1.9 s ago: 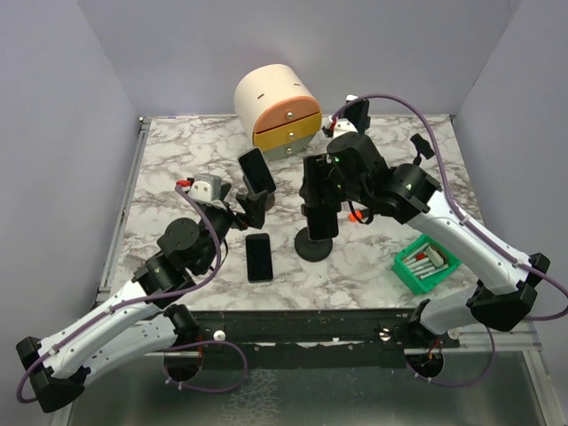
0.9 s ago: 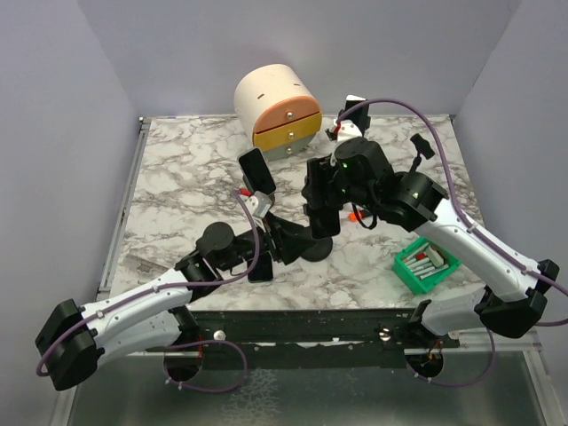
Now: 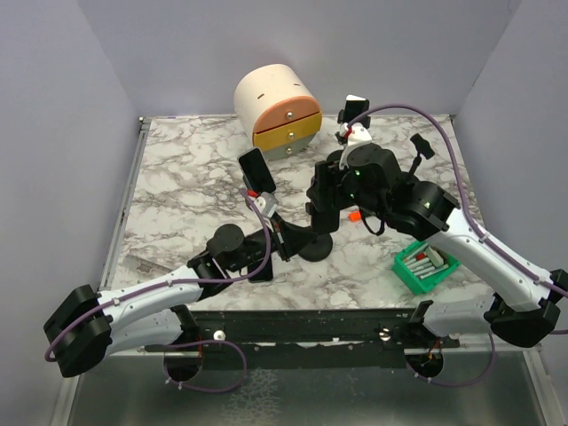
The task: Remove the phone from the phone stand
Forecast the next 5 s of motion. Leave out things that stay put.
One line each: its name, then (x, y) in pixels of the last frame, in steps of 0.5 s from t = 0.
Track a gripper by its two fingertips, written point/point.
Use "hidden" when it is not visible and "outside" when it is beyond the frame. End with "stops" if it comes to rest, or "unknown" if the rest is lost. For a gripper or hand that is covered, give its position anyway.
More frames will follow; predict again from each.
robot's left gripper: (316, 232)/(316, 232) (316, 232)/(316, 232) (315, 232)/(315, 232) (313, 231)/(315, 233) (310, 230)/(315, 234) (307, 230)/(314, 236) (306, 229)/(314, 237) (304, 228)/(315, 238) (302, 206)/(316, 216) (308, 203)/(320, 211) (313, 206)/(316, 208)

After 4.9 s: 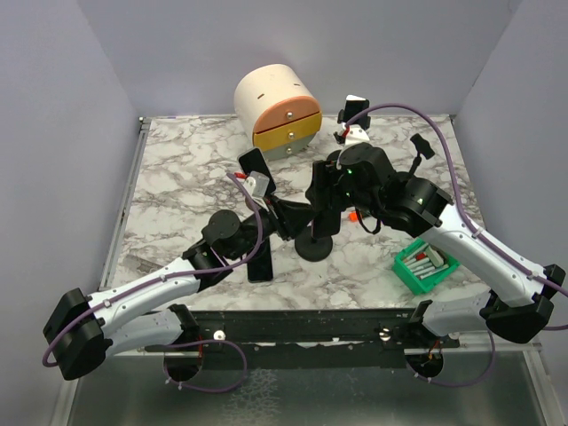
black phone with purple edge: (326, 209) (324, 209) (323, 210) (323, 211) (323, 212) (319, 216) (319, 213) (324, 199) (330, 186) stops
robot's left gripper: (311, 205)/(317, 209) (310, 208)/(313, 210) (309, 208)/(311, 209) (309, 208)/(311, 209) (309, 208)/(310, 210) (307, 204)/(308, 205) (309, 205)/(311, 206) (291, 191)/(302, 201) (278, 170)/(298, 193) (291, 180)/(308, 202) (309, 188)/(317, 199)
robot's right gripper: (309, 193)/(336, 187) (309, 194)/(336, 188) (308, 193)/(336, 188) (310, 194)/(337, 190) (309, 197)/(335, 192) (308, 203)/(332, 197) (301, 200)/(321, 191) (321, 187)/(340, 176) (322, 166)/(347, 163) (316, 162)/(344, 161) (313, 163)/(340, 163)

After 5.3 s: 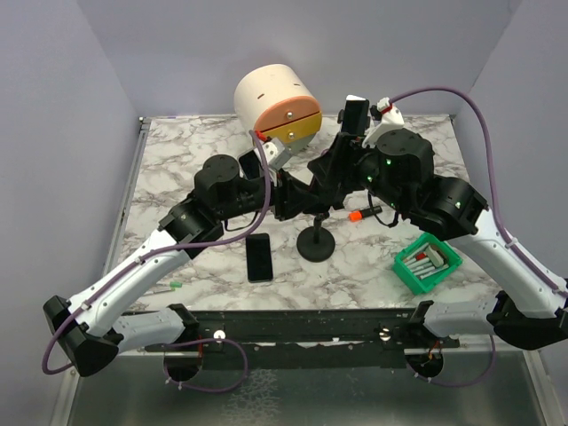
black phone with purple edge: (327, 183) (324, 183) (318, 182) (289, 194) (265, 234) (274, 244) (259, 242) (227, 237) (229, 248) (232, 255) (234, 254)
robot's left gripper: (313, 190)/(318, 197) (319, 195)/(319, 195) (311, 195)/(311, 195) (279, 205)/(279, 205) (265, 245)/(265, 245) (279, 254)/(279, 254) (259, 251)/(259, 251) (225, 240)/(225, 240) (231, 258)/(231, 258) (237, 261)/(237, 261) (238, 260)/(238, 260)
robot's right gripper: (312, 163)/(339, 163) (312, 163)/(339, 163) (305, 166)/(337, 164) (330, 191)/(358, 181) (337, 219)/(363, 206) (344, 206)/(369, 200) (346, 205)/(371, 200) (345, 210)/(369, 204) stops

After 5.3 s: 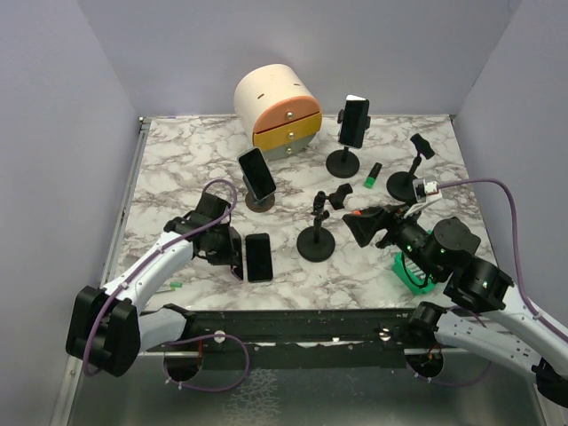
black round-base phone stand: (320, 225) (320, 225) (320, 225) (320, 225) (320, 225) (320, 225) (320, 225) (320, 225) (323, 224) (330, 223) (326, 204)
robot's left gripper: (238, 261)/(238, 261) (238, 261)/(240, 261) (232, 260)/(238, 258) (227, 258)/(234, 256) (225, 256)/(232, 254) (240, 205)/(251, 202) (273, 192)/(289, 198) (261, 197)/(276, 207) (256, 204)/(272, 214) (256, 204)/(271, 213) (249, 200)/(265, 210)
robot's right gripper: (344, 214)/(367, 207) (344, 214)/(367, 207) (345, 214)/(367, 207) (346, 214)/(368, 207) (347, 216)/(369, 209) (344, 215)/(369, 206) (334, 201)/(355, 193) (330, 200)/(344, 195) (329, 202)/(339, 198) (334, 195)/(335, 194) (326, 167)/(327, 166)

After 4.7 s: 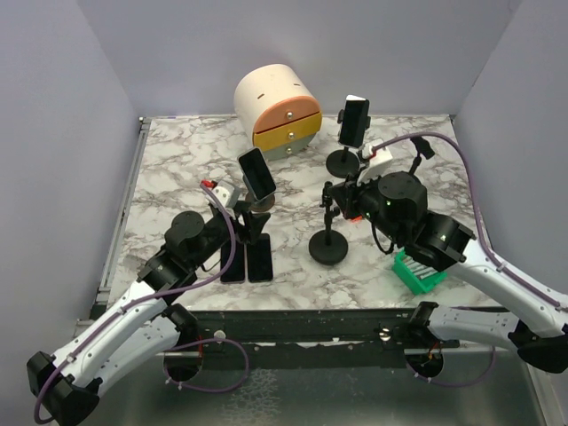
black round-base phone stand: (332, 223) (323, 195) (323, 178) (329, 169) (373, 173) (395, 189) (412, 197) (419, 195) (422, 197) stops
robot's left gripper: (254, 203)/(270, 213) (246, 199)/(263, 208) (233, 196)/(251, 203) (233, 196)/(251, 202) (235, 196)/(253, 203) (237, 197)/(255, 204) (239, 198)/(256, 206) (240, 199)/(257, 207) (240, 199)/(257, 207) (241, 199)/(259, 206) (222, 197)/(241, 194)
robot's right gripper: (333, 186)/(334, 186) (318, 159)/(319, 158) (310, 144)/(311, 143) (329, 134)/(330, 134) (378, 137)/(379, 137) (415, 150)/(416, 151) (432, 160)/(433, 161) (435, 158)/(436, 158) (425, 150)/(453, 161) (383, 131)/(409, 131) (334, 181)/(348, 176)

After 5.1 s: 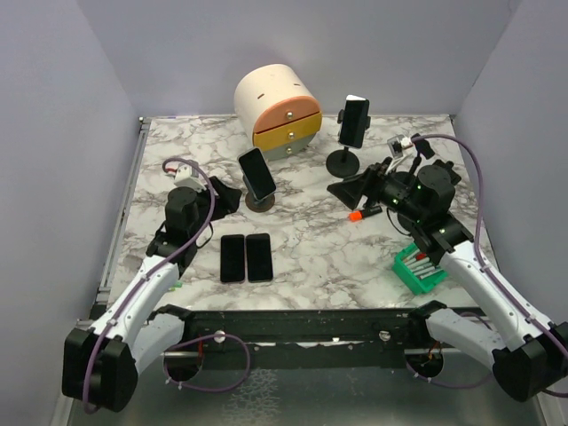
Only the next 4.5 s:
robot's left gripper: (224, 195)/(240, 190) (231, 173)/(245, 167) (231, 162)/(242, 159) (237, 161)/(246, 161) (239, 161)/(245, 161) (241, 160)/(246, 160) (247, 161)/(251, 161) (247, 161)/(248, 161) (244, 158)/(244, 158) (238, 144)/(239, 144)
robot's right gripper: (329, 186)/(343, 180) (321, 202)/(332, 194) (320, 207)/(330, 198) (317, 211)/(327, 200) (316, 213)/(326, 202) (316, 213)/(326, 202) (316, 213)/(326, 202) (316, 214)/(326, 202) (316, 214)/(327, 203) (319, 210)/(331, 198)

